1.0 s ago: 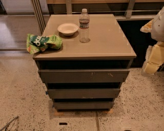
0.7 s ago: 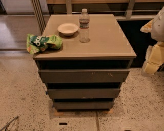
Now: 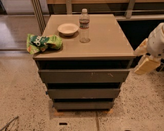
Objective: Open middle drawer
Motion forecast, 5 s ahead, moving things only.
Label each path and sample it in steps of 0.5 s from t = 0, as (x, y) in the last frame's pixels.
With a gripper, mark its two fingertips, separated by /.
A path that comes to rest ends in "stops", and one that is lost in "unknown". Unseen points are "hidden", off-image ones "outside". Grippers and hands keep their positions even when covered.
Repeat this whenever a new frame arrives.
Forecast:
robot gripper: (134, 53)/(135, 73) (121, 76)/(121, 80) (115, 86)/(115, 89) (114, 89)/(114, 91) (109, 92)/(110, 94) (103, 96)/(103, 98) (96, 99)/(97, 101) (97, 96)/(97, 105) (97, 93)/(97, 109) (99, 87)/(99, 112) (99, 86)/(99, 111)

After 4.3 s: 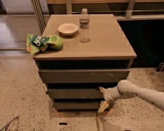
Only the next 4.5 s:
grey drawer: (84, 92) (84, 92) (84, 92) (84, 92) (84, 92) (83, 93) (83, 94) (84, 95) (84, 98) (84, 100)
robot gripper: (99, 87)/(99, 112) (99, 86)/(99, 111) (99, 86)/(99, 110) (99, 85)/(99, 110) (98, 86)/(99, 111) (98, 88)/(100, 112) (99, 90)/(101, 114) (100, 93)/(104, 117) (102, 97)/(108, 120) (103, 102)/(112, 124)

